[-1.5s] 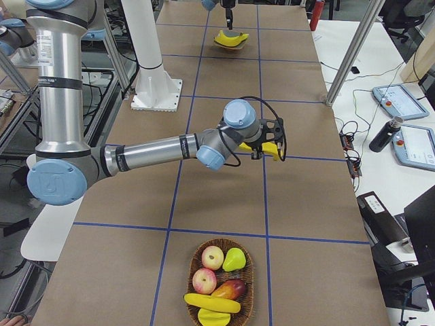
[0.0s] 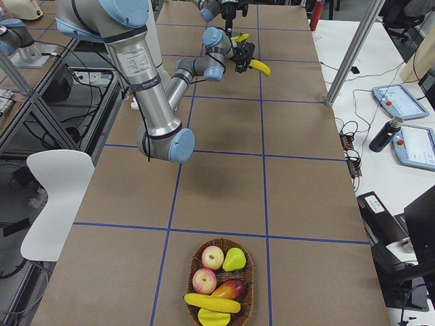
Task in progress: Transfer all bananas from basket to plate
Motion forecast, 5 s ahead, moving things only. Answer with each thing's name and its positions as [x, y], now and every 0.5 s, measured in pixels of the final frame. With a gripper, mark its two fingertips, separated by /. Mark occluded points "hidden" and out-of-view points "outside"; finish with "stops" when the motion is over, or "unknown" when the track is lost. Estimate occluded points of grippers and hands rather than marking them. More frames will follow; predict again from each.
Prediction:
curved yellow banana: [256, 66] [248, 59] [241, 52] [239, 50] [238, 49] hidden hidden hidden hidden [234, 33] [233, 34]
robot's left gripper: [227, 45]/[228, 40] [227, 46]/[227, 40] [226, 46]/[227, 40] [225, 46]/[225, 41] [223, 48]/[223, 44] [223, 48]/[223, 46] [224, 48]/[224, 46] [225, 46]/[225, 45] [223, 37]/[222, 37] [222, 32]/[221, 34] [224, 30]/[220, 34]
robot's right gripper: [250, 57]/[248, 65] [242, 49]/[239, 56] [238, 46]/[235, 53] [237, 45]/[234, 52] [237, 44]/[234, 51] [237, 44]/[234, 52] [238, 34]/[233, 53] [246, 55]/[240, 72] [250, 84]/[246, 100] [250, 108]/[251, 124] [250, 117]/[253, 133]

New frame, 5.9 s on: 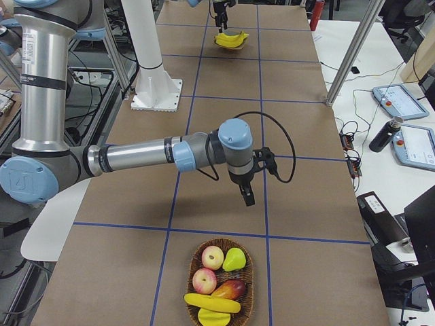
long yellow banana: [212, 303] [212, 303] [212, 303] [212, 303] [212, 303] [212, 303] [212, 303] [212, 303] [229, 273] [255, 229] [271, 182]
robot's left gripper: [225, 30]/[220, 34] [225, 30]/[220, 34] [225, 30]/[220, 33] [226, 30]/[220, 33] [226, 30]/[221, 33] [226, 30]/[221, 33] [226, 30]/[221, 34] [227, 31]/[221, 34] [227, 31]/[221, 34] [228, 33]/[223, 35] [230, 38]/[224, 38]
robot's right gripper: [242, 179]/[249, 200] [235, 246]/[244, 274] [217, 276]/[221, 306] [208, 295]/outside [208, 291]/[206, 322] [208, 293]/[207, 319] [210, 291]/[209, 315] [215, 297]/[214, 310] [230, 286]/[231, 300] [258, 238]/[259, 251] [267, 172]/[267, 184]

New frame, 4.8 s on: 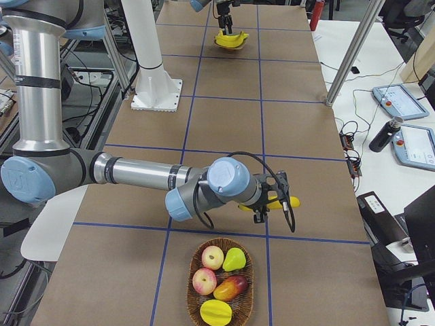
long yellow banana: [270, 203] [272, 154] [273, 107] [260, 90] [248, 73] [236, 57] [235, 56] [235, 56] [235, 56] [235, 48] [235, 38]
robot's left gripper: [230, 35]/[224, 36] [227, 44]/[222, 42] [225, 48]/[221, 43] [225, 55]/[220, 49] [224, 57]/[219, 52] [223, 59]/[219, 53] [220, 60]/[215, 55] [218, 60]/[216, 58] [219, 60]/[218, 58] [223, 54]/[222, 53] [225, 45]/[224, 45]
robot's right gripper: [265, 199]/[267, 211] [267, 142]/[267, 153] [268, 103]/[267, 112] [257, 74]/[255, 83] [242, 61]/[240, 69] [232, 53]/[230, 60] [231, 51]/[229, 59] [232, 51]/[230, 59] [237, 42]/[233, 60] [251, 53]/[247, 71] [255, 80]/[252, 96]

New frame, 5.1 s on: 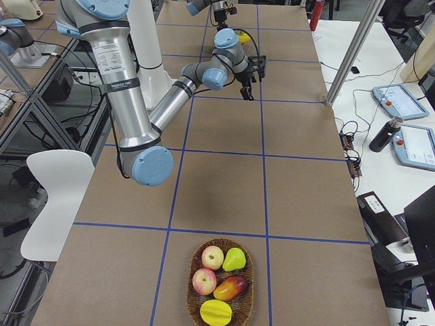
robot's left gripper: [225, 44]/[224, 44] [224, 38]/[222, 40] [225, 35]/[221, 39] [227, 32]/[222, 36] [235, 11]/[229, 17] outside/[231, 1] outside stops
robot's right gripper: [255, 83]/[252, 99] [255, 102]/[255, 119] [256, 103]/[256, 120] [255, 111]/[256, 128] [248, 140]/[251, 157] [236, 175]/[241, 196] [222, 200]/[224, 224] [219, 207]/[221, 231] [215, 212]/[216, 236] [213, 216]/[213, 241] [214, 216]/[213, 241]

